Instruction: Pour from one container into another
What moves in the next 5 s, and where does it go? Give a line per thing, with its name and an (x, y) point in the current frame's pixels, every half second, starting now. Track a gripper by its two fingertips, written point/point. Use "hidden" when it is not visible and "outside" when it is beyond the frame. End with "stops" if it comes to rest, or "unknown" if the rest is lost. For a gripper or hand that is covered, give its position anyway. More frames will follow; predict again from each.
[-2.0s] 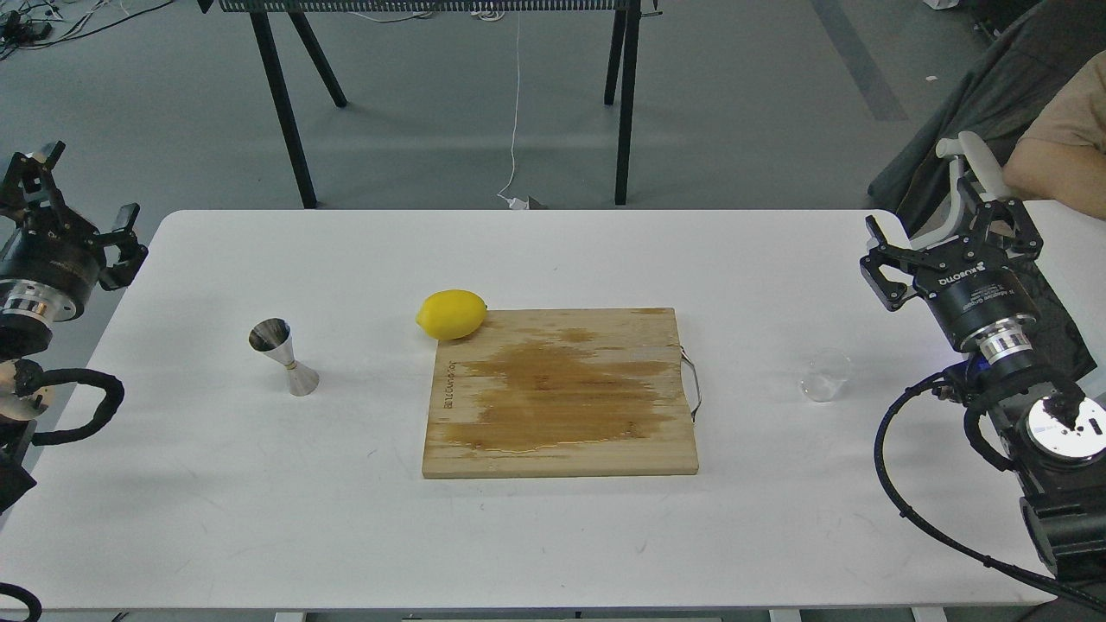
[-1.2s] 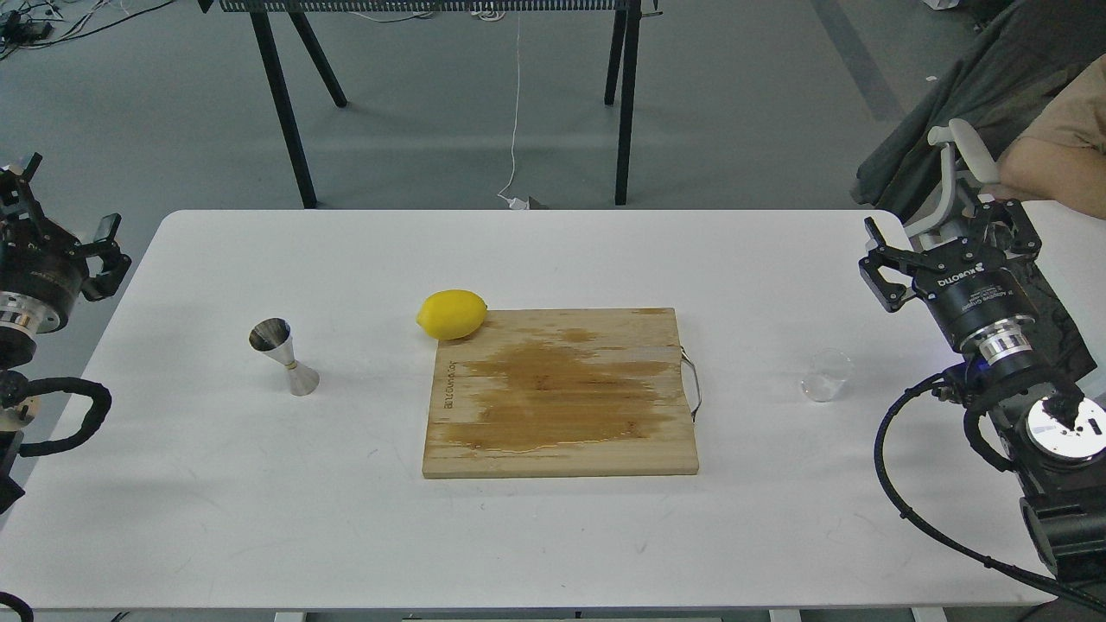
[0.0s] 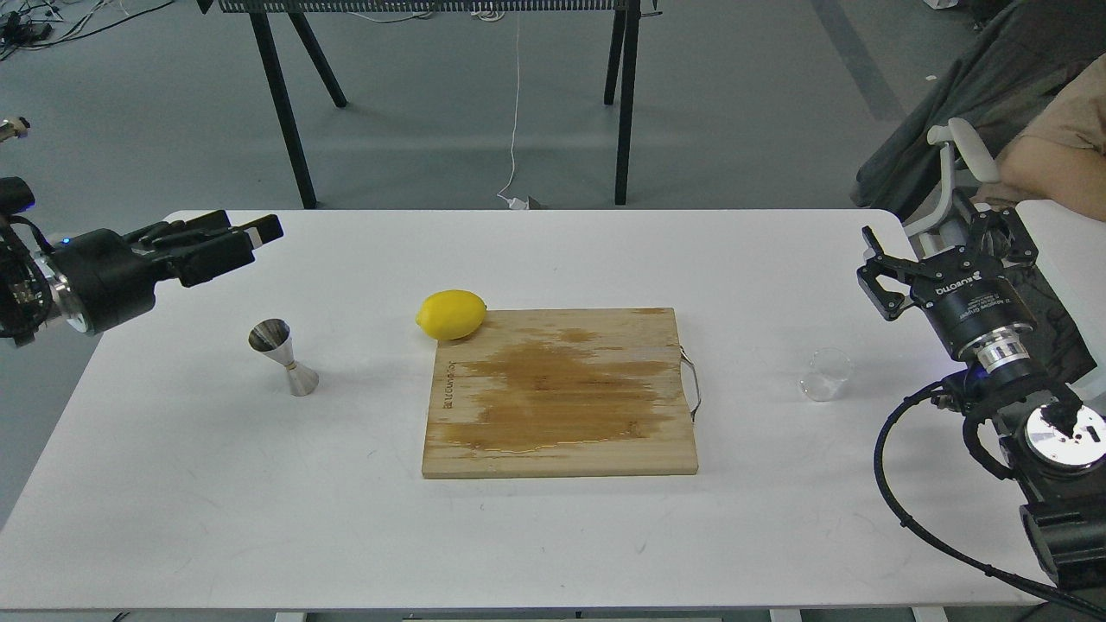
steel jigger: (283, 356) (283, 356) (283, 356) (283, 356) (283, 356) (283, 356) (283, 356) (283, 356) (282, 355) (295, 315) (373, 280)
robot's left gripper: (270, 231)/(220, 222) (240, 306)/(186, 296) (298, 381)/(246, 369) (294, 379)/(240, 372) (313, 375)/(260, 368) (325, 373)/(272, 369) (330, 359)/(280, 355) (321, 353)/(291, 351) (310, 354)/(306, 353) (324, 318)/(322, 317) (392, 185)/(389, 184)
robot's right gripper: (956, 193)/(873, 227) (958, 198)/(875, 231) (961, 194)/(877, 228) (964, 193)/(880, 227) (972, 188)/(887, 223) (978, 187)/(892, 222) stops

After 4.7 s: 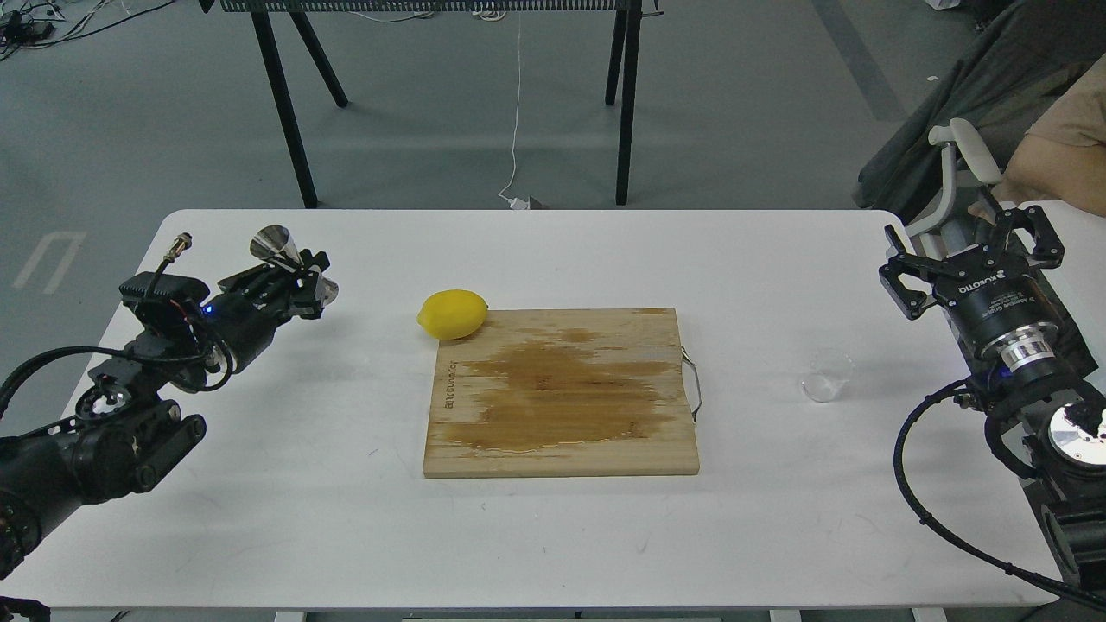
steel jigger: (292, 264) (450, 296) (597, 327) (578, 348) (558, 353) (552, 360) (556, 367) stops
robot's left gripper: (325, 255)/(322, 254) (500, 203)/(498, 202) (630, 337)/(628, 335) (604, 352)/(601, 350) (585, 357)/(582, 354) (583, 364)/(569, 354) (592, 378)/(553, 349) (586, 385)/(545, 353) (560, 395)/(520, 365) (498, 374)/(462, 372) (188, 115)/(231, 178)

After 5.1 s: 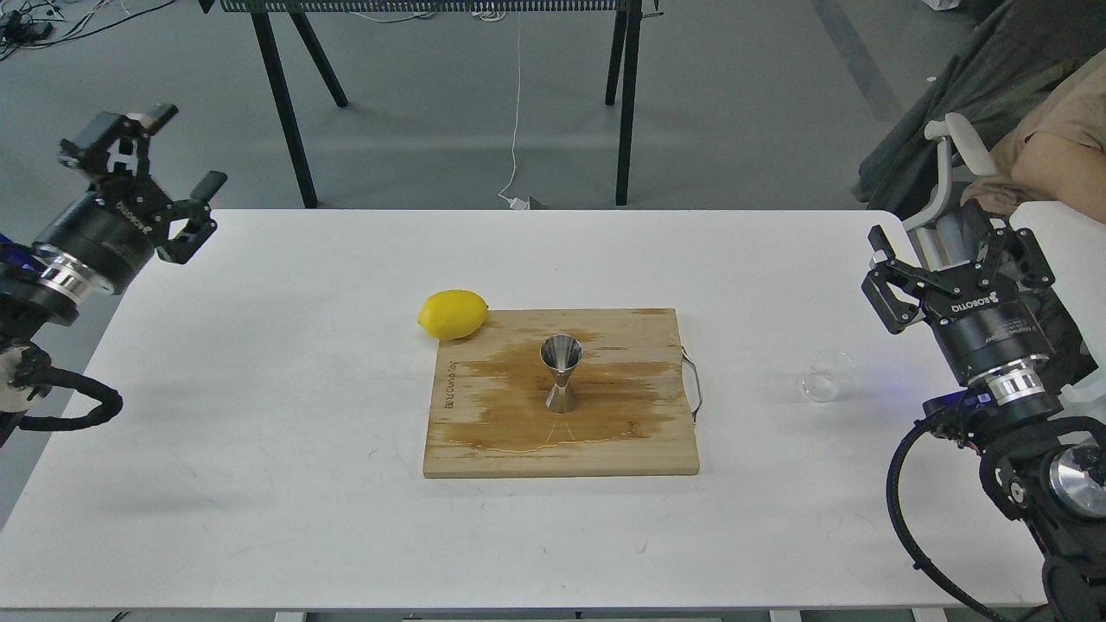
robot's left gripper: (103, 102)/(169, 163) (20, 128)/(111, 176) (37, 135)/(125, 183) (38, 137)/(126, 185) (28, 146)/(116, 194) (30, 152)/(118, 199) (31, 152)/(118, 199) (33, 164)/(119, 211) (34, 165)/(120, 211) (31, 175)/(117, 220) (43, 190)/(126, 234)
robot's right gripper: (967, 236)/(881, 259) (966, 334)/(887, 346) (921, 370)/(851, 381) (891, 373)/(823, 388) (869, 377)/(804, 392) (863, 380)/(799, 393) (858, 367)/(796, 381) (854, 366)/(796, 379) (850, 360)/(800, 373) (834, 358)/(798, 369) (829, 359)/(796, 370)

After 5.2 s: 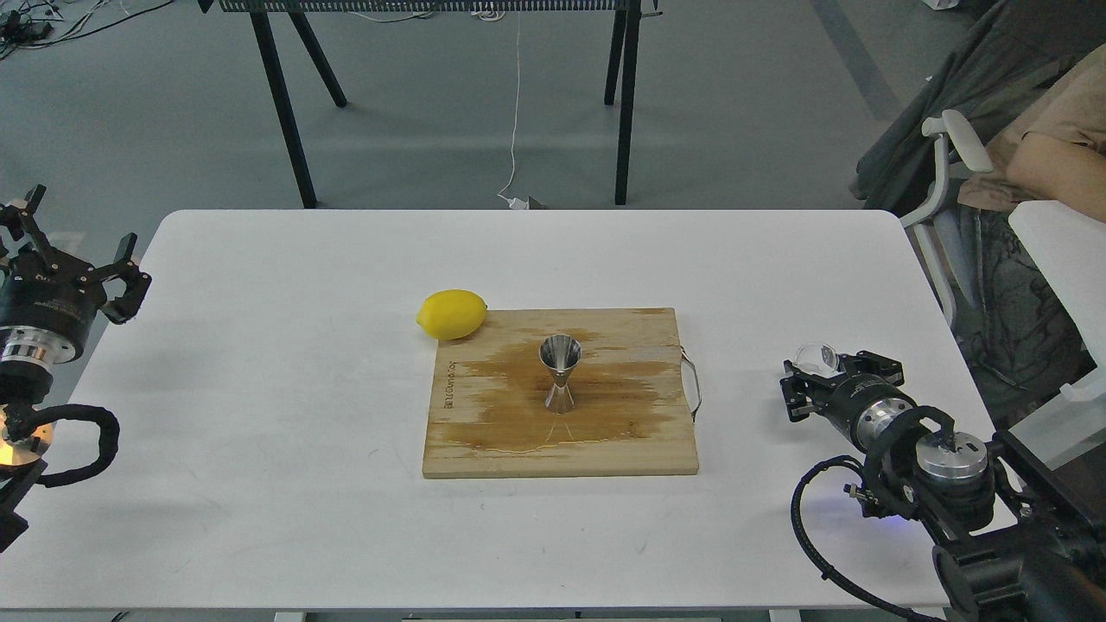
small clear glass cup: (816, 370) (786, 268) (700, 258) (627, 280) (576, 301) (563, 313) (563, 318) stops
robot's right gripper: (825, 350)/(792, 361) (788, 239)/(755, 260) (665, 204)/(642, 239) (601, 245)/(591, 283) (565, 264)/(564, 302) (547, 278)/(552, 314) (551, 281)/(560, 314) (544, 289)/(557, 320) (540, 290)/(556, 319) (540, 293)/(558, 319) (536, 298)/(557, 322)

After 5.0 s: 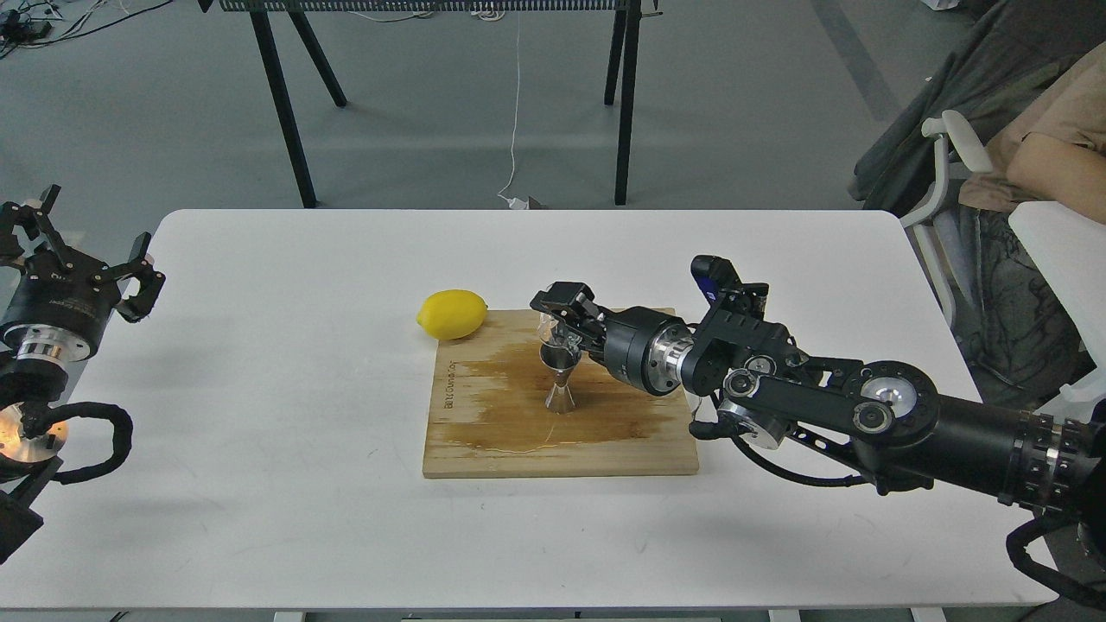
small clear glass cup: (558, 321) (556, 316) (555, 316) (552, 316) (550, 316) (550, 317) (583, 297) (672, 236) (761, 176) (875, 330) (845, 375)
robot's left gripper: (57, 192)/(140, 235) (58, 193)/(140, 236) (57, 194)/(140, 237) (55, 194)/(138, 237) (56, 194)/(139, 237) (56, 195)/(139, 238) (58, 196)/(140, 239) (55, 198)/(137, 241) (69, 208)/(148, 251) (80, 212)/(157, 254) (83, 214)/(161, 256)
robot's right gripper: (536, 297)/(556, 321) (532, 299)/(555, 320) (529, 304)/(554, 322) (525, 307)/(551, 323) (523, 308)/(551, 323) (521, 312)/(549, 325) (531, 301)/(556, 319) (551, 237)/(566, 269) (793, 143)/(758, 174) (891, 314)/(852, 318) (858, 364)/(821, 367)

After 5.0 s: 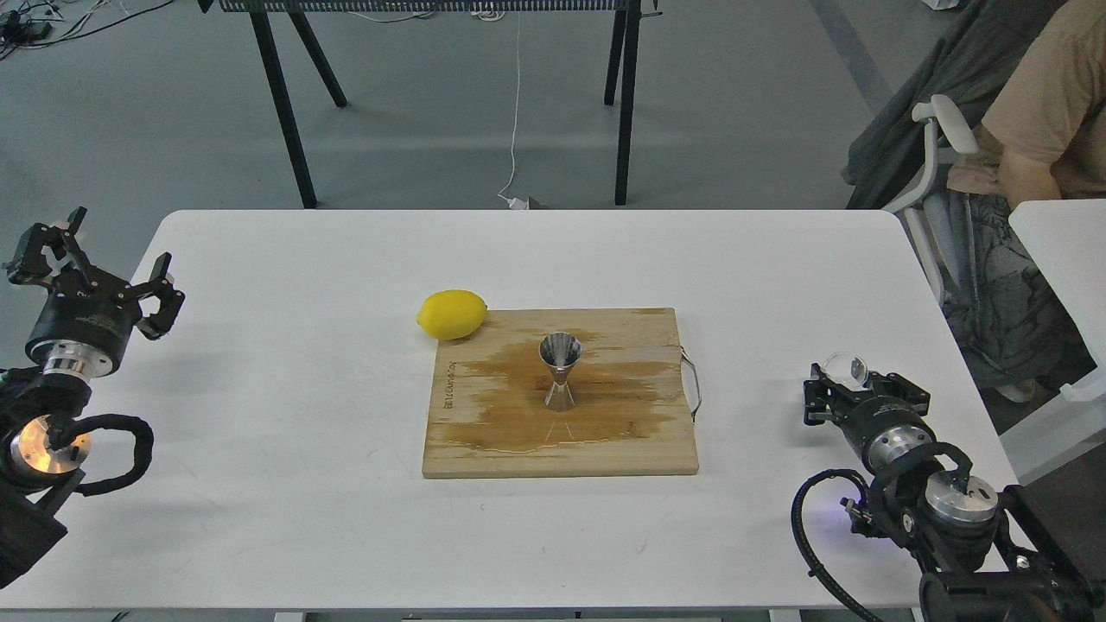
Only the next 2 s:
small clear glass cup: (842, 378) (814, 375) stops
robot's left gripper: (83, 214)/(161, 255) (84, 213)/(161, 255) (84, 213)/(161, 255) (86, 219)/(162, 261) (53, 196)/(133, 240)
robot's right gripper: (854, 365)/(817, 368) (836, 359)/(795, 364) (843, 361)/(778, 370) (860, 342)/(791, 353) (898, 183)/(819, 223)

